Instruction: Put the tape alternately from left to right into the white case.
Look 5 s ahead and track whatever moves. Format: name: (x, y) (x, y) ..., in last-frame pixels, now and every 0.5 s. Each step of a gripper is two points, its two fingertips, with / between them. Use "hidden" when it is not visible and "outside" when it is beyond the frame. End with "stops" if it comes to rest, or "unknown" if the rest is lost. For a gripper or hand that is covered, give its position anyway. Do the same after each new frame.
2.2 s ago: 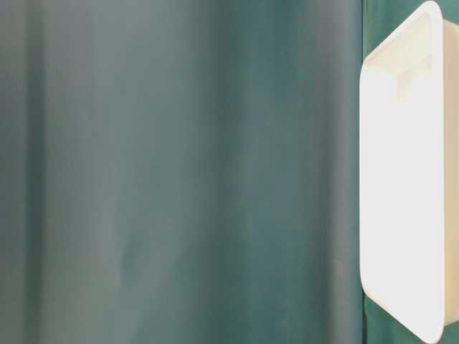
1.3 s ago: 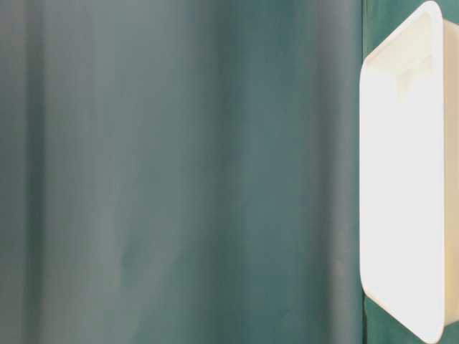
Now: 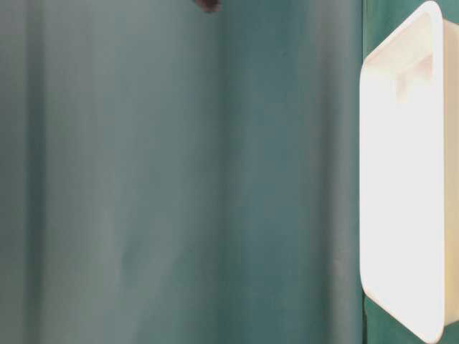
right gripper: (214, 10)/(219, 3) (242, 22)/(248, 9) (259, 25)/(267, 2) (287, 32)/(302, 8) (301, 36)/(321, 12) (307, 37)/(324, 12) (329, 49)/(349, 22) (368, 81)/(399, 55) (416, 110)/(456, 90) outside outside

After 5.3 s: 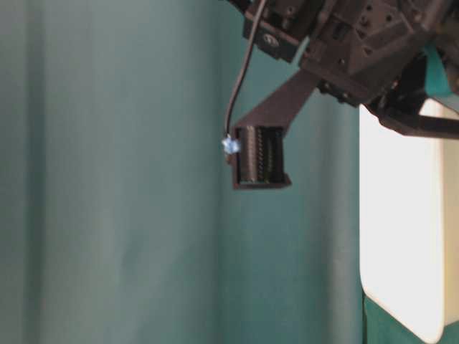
blue tape roll: hidden hidden hidden hidden (443, 136) (425, 123) (407, 109) (403, 101) (400, 93) (406, 88) (426, 87)
right gripper: outside outside outside outside (427, 142)/(441, 143) (409, 127)/(420, 129) (391, 113)/(398, 114) (389, 103)/(396, 105) (388, 94)/(394, 96) (390, 90)/(395, 92) (397, 93)/(399, 93)

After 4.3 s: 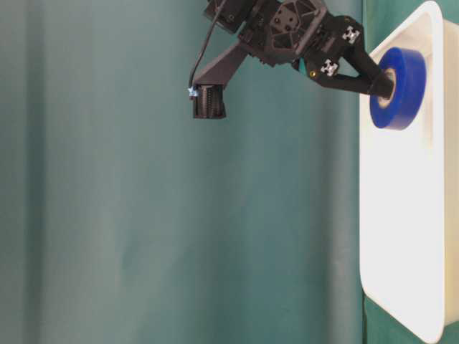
blue tape roll: (398, 89) (418, 88) (431, 86) stops
right gripper: (387, 89)/(393, 91) (394, 92)/(398, 92) (398, 94)/(401, 94) (383, 102)/(385, 101) (359, 114)/(363, 112) (366, 112)/(392, 99) (369, 112)/(405, 94) (369, 112)/(406, 93) (369, 113)/(405, 94) (368, 114)/(404, 96) (372, 115)/(408, 96)

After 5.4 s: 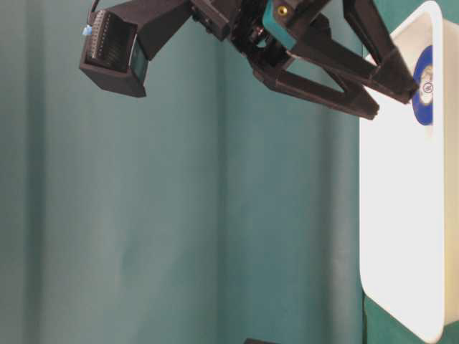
white tape roll: hidden hidden hidden hidden hidden hidden (341, 308) (376, 271) (401, 254) (403, 254) (424, 250)
right gripper: (376, 115)/(412, 96) (385, 115)/(425, 97) (386, 116)/(427, 97) (385, 118)/(425, 98) (385, 118)/(425, 98) (388, 116)/(428, 97) (389, 115)/(429, 95) (391, 115)/(431, 94) (392, 115)/(435, 93) stops
left gripper: outside outside outside outside outside outside (327, 302)/(333, 308) (363, 266)/(369, 270) (389, 248)/(395, 251) (391, 249)/(397, 251) (376, 250)/(397, 250)

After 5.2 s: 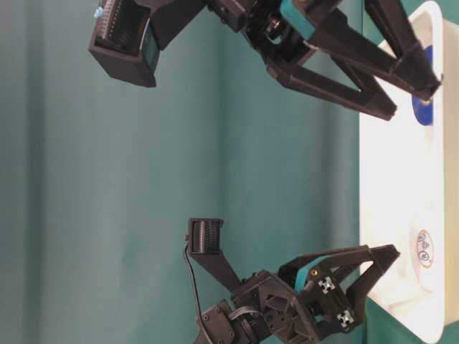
right gripper: (393, 115)/(435, 92) (393, 115)/(435, 92) (393, 115)/(435, 92) (393, 115)/(435, 92) (393, 115)/(435, 92) (393, 115)/(435, 92) (407, 99)/(448, 77) (431, 65)/(458, 41) (455, 26)/(458, 2) (458, 18)/(458, 0) outside
left gripper: (372, 250)/(397, 249) (370, 257)/(399, 260) (366, 286)/(403, 313) (383, 314)/(421, 338) outside outside outside outside outside outside outside

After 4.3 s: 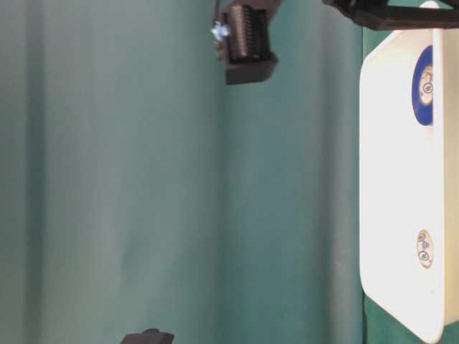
red tape roll: hidden hidden hidden hidden hidden (449, 51) (430, 61) (401, 82) (350, 118) (357, 112) (366, 104)
right gripper: (458, 18)/(458, 0) outside outside outside outside (452, 40)/(458, 35) (434, 56)/(457, 48) (405, 83)/(432, 80) (357, 125)/(370, 127) (365, 120)/(376, 123) (375, 114)/(385, 116)

